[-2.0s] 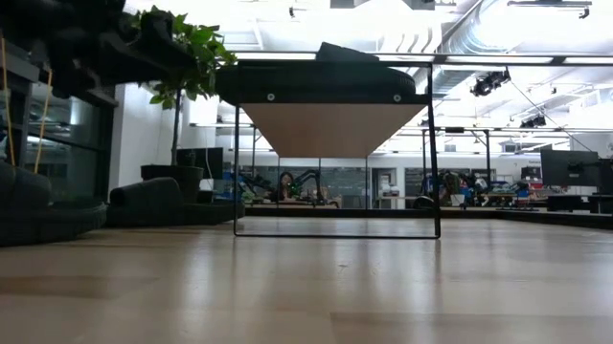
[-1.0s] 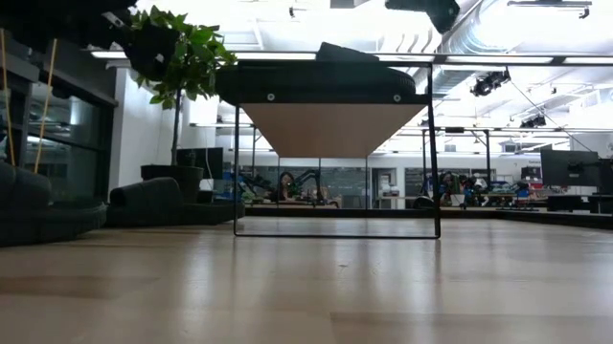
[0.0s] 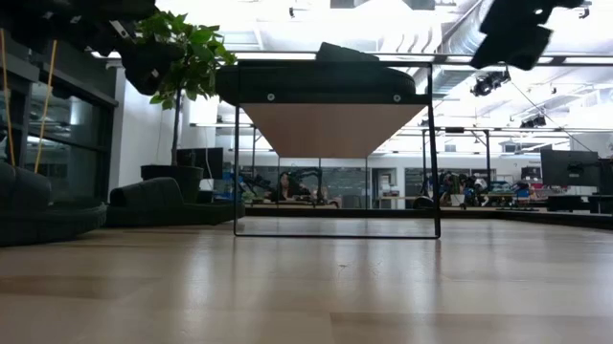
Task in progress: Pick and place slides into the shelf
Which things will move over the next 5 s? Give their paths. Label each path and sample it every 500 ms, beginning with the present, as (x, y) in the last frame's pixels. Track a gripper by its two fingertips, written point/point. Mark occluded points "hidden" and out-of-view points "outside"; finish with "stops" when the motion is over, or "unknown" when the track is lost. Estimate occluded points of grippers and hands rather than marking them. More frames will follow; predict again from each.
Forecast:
robot's left gripper: (188, 40)/(165, 2) (190, 50)/(173, 14) (189, 55)/(173, 18) (191, 55)/(175, 19) (189, 62)/(177, 26) (196, 54)/(184, 21) (203, 43)/(192, 10) stops
robot's right gripper: (485, 36)/(475, 65) (544, 41)/(526, 75) (557, 51)/(540, 73) (573, 75)/(557, 80) outside outside outside outside outside outside outside

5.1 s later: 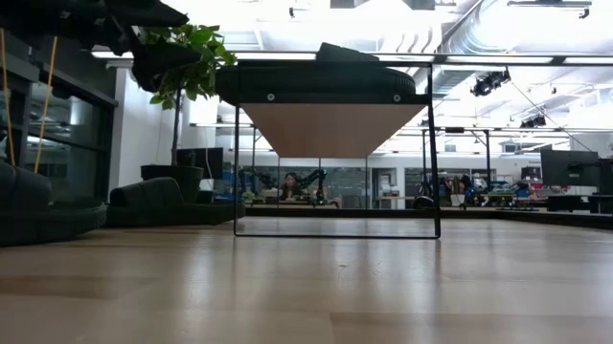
black slide sandal: hidden hidden hidden hidden hidden hidden (560, 86) (532, 75) (436, 38) (381, 27) (326, 16)
robot's left gripper: (204, 43)/(194, 11) (204, 42)/(194, 10) (204, 42)/(194, 10) (205, 43)/(196, 12) (205, 43)/(196, 12) (205, 43)/(196, 12) (205, 45)/(196, 14) (202, 53)/(193, 23) (205, 43)/(195, 13) (210, 31)/(202, 8) (203, 29)/(194, 7)
robot's right gripper: outside outside outside outside outside outside (594, 37)/(594, 37) (527, 43)/(527, 43) outside outside outside

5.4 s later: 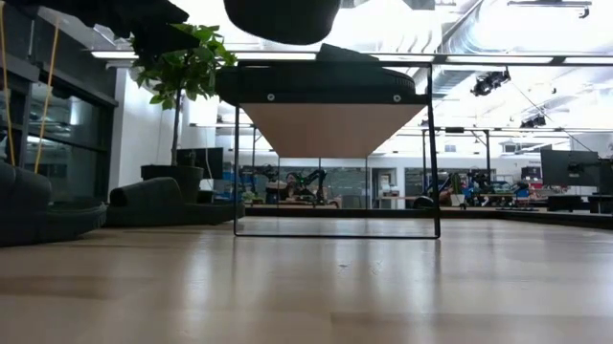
black slide sandal: (282, 8) (280, 6) (286, 12) (291, 20) (290, 22) (280, 24) (262, 25) (264, 25) (258, 26) stops
robot's left gripper: (203, 30)/(194, 8) (203, 30)/(194, 8) (204, 24)/(193, 9) outside outside outside outside outside outside outside/(257, 4) outside/(254, 1)
robot's right gripper: outside outside outside (315, 15)/(315, 15) (313, 2)/(313, 2) (297, 16)/(297, 16) (287, 22)/(287, 22) (288, 23)/(288, 23) (287, 23)/(287, 23) (288, 23)/(288, 23) (281, 21)/(282, 21)

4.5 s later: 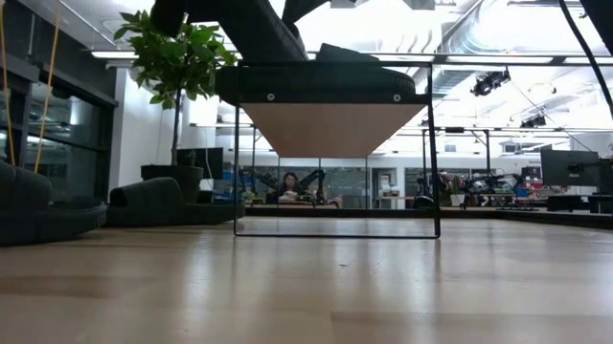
black slide sandal: (256, 26) (259, 27) (236, 29) (246, 26) (252, 26) (258, 25) (259, 22) (257, 15) (260, 9) (265, 7) (269, 5)
robot's left gripper: outside/(257, 4) outside/(254, 1) (244, 6)/(244, 11) (259, 8)/(257, 14) (265, 12)/(262, 18) outside outside outside outside outside outside
robot's right gripper: (288, 23)/(288, 23) (281, 21)/(282, 21) (268, 11)/(276, 15) outside outside outside outside outside/(338, 4) outside/(329, 17) outside/(306, 4) outside

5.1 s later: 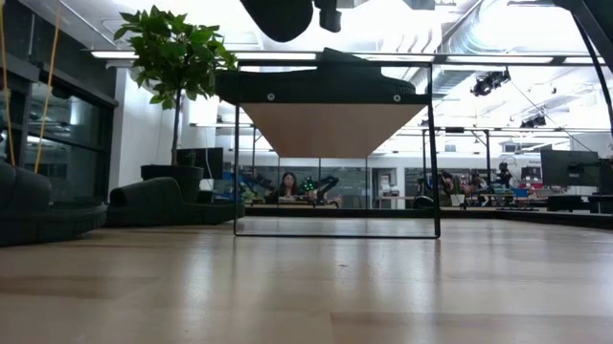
black slide sandal: (270, 5) (268, 5) (265, 7) (271, 13) (325, 26) (362, 15) (368, 15) (360, 30) (350, 49) (339, 68) (329, 85)
robot's right gripper: outside outside (294, 3)/(294, 3) (311, 9)/(311, 9) (337, 0)/(337, 0) outside outside (394, 15)/(394, 15) (399, 36)/(399, 36) (381, 50)/(381, 50) (365, 75)/(365, 75)

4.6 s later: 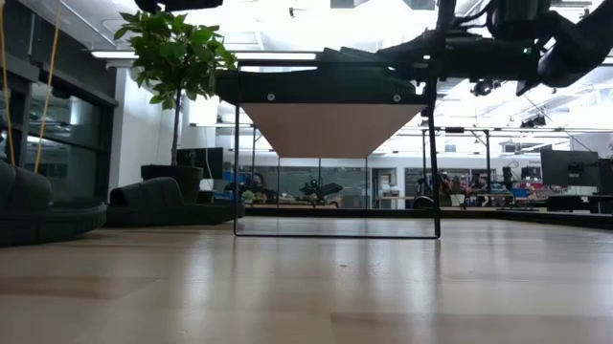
black slide sandal: (337, 72) (327, 88) (321, 100) (321, 100) (321, 100) (321, 100) hidden hidden hidden hidden hidden
robot's left gripper: outside outside outside outside outside outside outside outside (228, 8)/(224, 1) (229, 35)/(222, 17) (236, 22)/(231, 2)
robot's right gripper: (377, 54)/(377, 54) (363, 73)/(363, 73) (361, 80)/(361, 81) (360, 84)/(361, 96) (361, 69)/(360, 95) (367, 66)/(365, 92) (379, 72)/(380, 98) (389, 73)/(391, 98) (406, 39)/(405, 63) (407, 41)/(405, 63) (408, 59)/(408, 80)

